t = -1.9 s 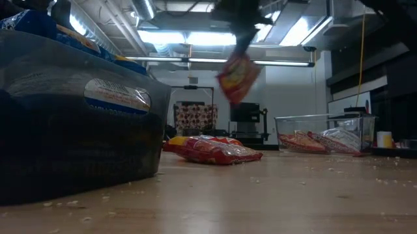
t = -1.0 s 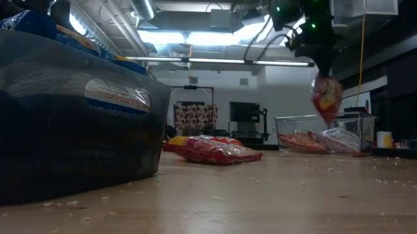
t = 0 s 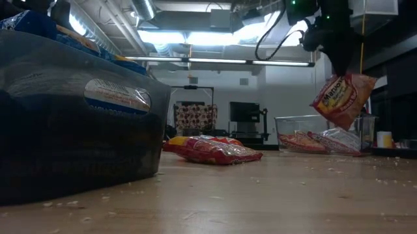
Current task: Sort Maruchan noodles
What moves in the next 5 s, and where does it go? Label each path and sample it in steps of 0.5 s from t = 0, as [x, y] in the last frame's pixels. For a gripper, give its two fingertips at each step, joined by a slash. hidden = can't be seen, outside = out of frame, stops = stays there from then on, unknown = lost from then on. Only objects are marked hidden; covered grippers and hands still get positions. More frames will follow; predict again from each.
red Maruchan noodle packet: [343, 99] [355, 114] [351, 125] [349, 127] [347, 124] [346, 128] [344, 130] [339, 128] stops
robot's right gripper: [341, 77]/[341, 77] [364, 93]/[364, 93] [345, 105]/[346, 105] [332, 107]/[340, 103] [332, 86]/[337, 84] [354, 105]/[355, 105] [340, 122]/[340, 122] [332, 123]/[332, 123] [324, 124]/[324, 124] [264, 79]/[264, 79] [243, 99]/[253, 104]

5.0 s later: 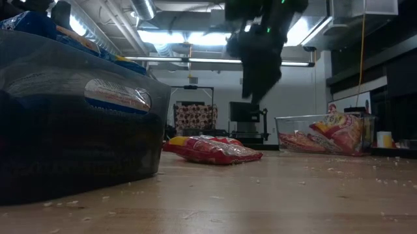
red Maruchan noodle packet: [211, 150] [210, 149] [216, 146] [217, 141] [224, 122] [251, 101] [282, 93] [300, 99] [303, 106] [303, 112] [304, 117]
robot's right gripper: [243, 99]/[253, 104] [235, 158]/[243, 156] [242, 161]/[244, 160] [240, 140]/[240, 140] [236, 110]/[236, 110] [260, 77]/[260, 77] [286, 77]/[286, 77] [301, 82]/[301, 82] [305, 91]/[305, 91] [308, 96]/[308, 96] [315, 108]/[315, 108]

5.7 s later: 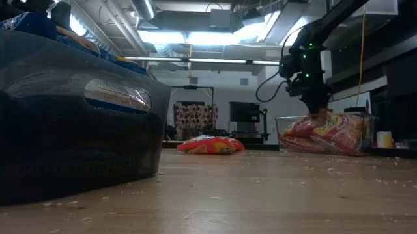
robot's right gripper: [315, 119]/[320, 118] [306, 108]/[312, 107] [311, 111]/[312, 111] [315, 127]/[315, 127] [277, 89]/[278, 89] [231, 96]/[244, 100] [217, 141]/[233, 139] [218, 149]/[229, 144] [222, 146]/[222, 146] [216, 68]/[216, 68] outside

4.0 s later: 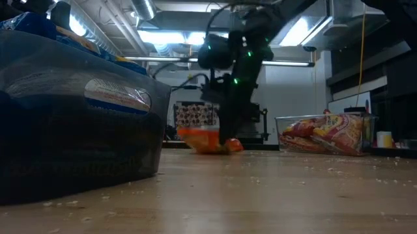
orange Maruchan noodle packet: [209, 141] [212, 142] [216, 143] stops
robot's right gripper: [222, 146]/[222, 146] [216, 68]/[216, 68] outside outside outside outside outside outside outside outside outside

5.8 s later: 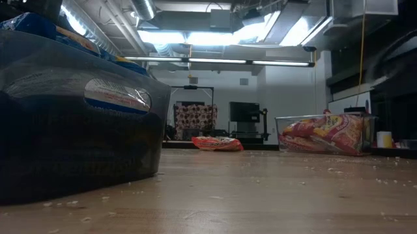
orange Maruchan noodle packet: [218, 144] [218, 144] [218, 144] [218, 144] [218, 144] [218, 144] [218, 144] [219, 144] [219, 144] [221, 136] [233, 92]
robot's right gripper: outside outside outside outside outside [309, 38]/[309, 39] [233, 96]/[247, 99] [227, 141]/[242, 142] [229, 152]/[237, 152] [225, 137]/[226, 137] [220, 67]/[220, 67]

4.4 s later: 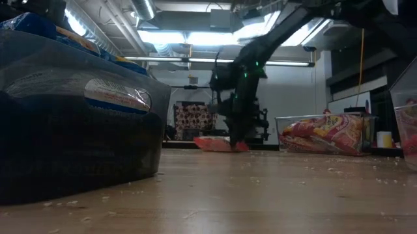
orange Maruchan noodle packet: [221, 144] [220, 102] [286, 50] [356, 16] [405, 40] [408, 50] [412, 51] [416, 57] stops
robot's left gripper: [91, 60]/[95, 54] [91, 60]/[96, 54] [93, 60]/[97, 54] [94, 60]/[97, 54] [94, 60]/[97, 54] [94, 60]/[97, 54] [94, 60]/[97, 54] [94, 60]/[97, 54] [100, 34]/[100, 22] outside outside
robot's right gripper: [231, 149]/[231, 149] [218, 82]/[218, 82] [264, 8]/[264, 8] outside outside outside outside outside outside outside outside

